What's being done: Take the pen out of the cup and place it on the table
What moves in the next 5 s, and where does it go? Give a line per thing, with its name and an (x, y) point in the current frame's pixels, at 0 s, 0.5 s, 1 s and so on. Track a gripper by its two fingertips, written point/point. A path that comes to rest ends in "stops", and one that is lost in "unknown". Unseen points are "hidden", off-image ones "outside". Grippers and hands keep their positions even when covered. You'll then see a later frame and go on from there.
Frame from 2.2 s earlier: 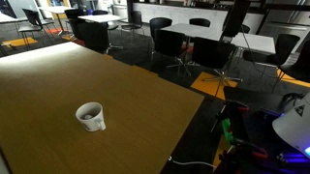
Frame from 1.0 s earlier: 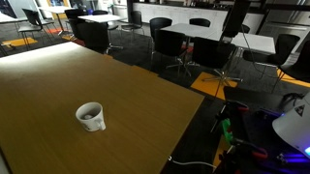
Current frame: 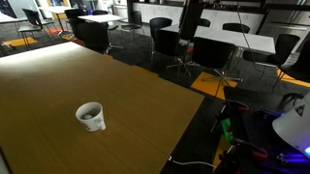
gripper: (178, 43)/(178, 53) (155, 45)/(159, 59) (153, 48)/(158, 61) (140, 44)/(144, 61) (113, 56)/(116, 75) (102, 80)/(106, 100) (94, 88)/(97, 109) (88, 97)/(90, 118) (89, 102)/(91, 122) (92, 104)/(94, 123) (88, 105)/(89, 123)

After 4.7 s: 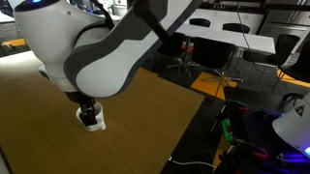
marker pen with red cap: (90, 118) (90, 118) (90, 118) (90, 118) (89, 118) (87, 114) (89, 102) (90, 91) (95, 77) (130, 64) (155, 76)
gripper: (91, 105)/(93, 123) (88, 108)/(89, 122) (89, 112)/(89, 120) (88, 111)/(89, 122) (85, 112)/(86, 123) (82, 113)/(83, 118) (82, 107)/(82, 111) (76, 89)/(75, 93) (87, 67)/(87, 70) (125, 53)/(124, 55) (151, 66)/(150, 68)

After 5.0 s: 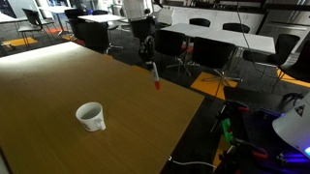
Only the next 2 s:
marker pen with red cap: (155, 76) (157, 83) (158, 90) (159, 97) (156, 105)
gripper: (151, 66)/(150, 68) (154, 81)/(153, 83) (152, 87)/(151, 89) (153, 89)/(152, 90) (154, 89)/(150, 94)

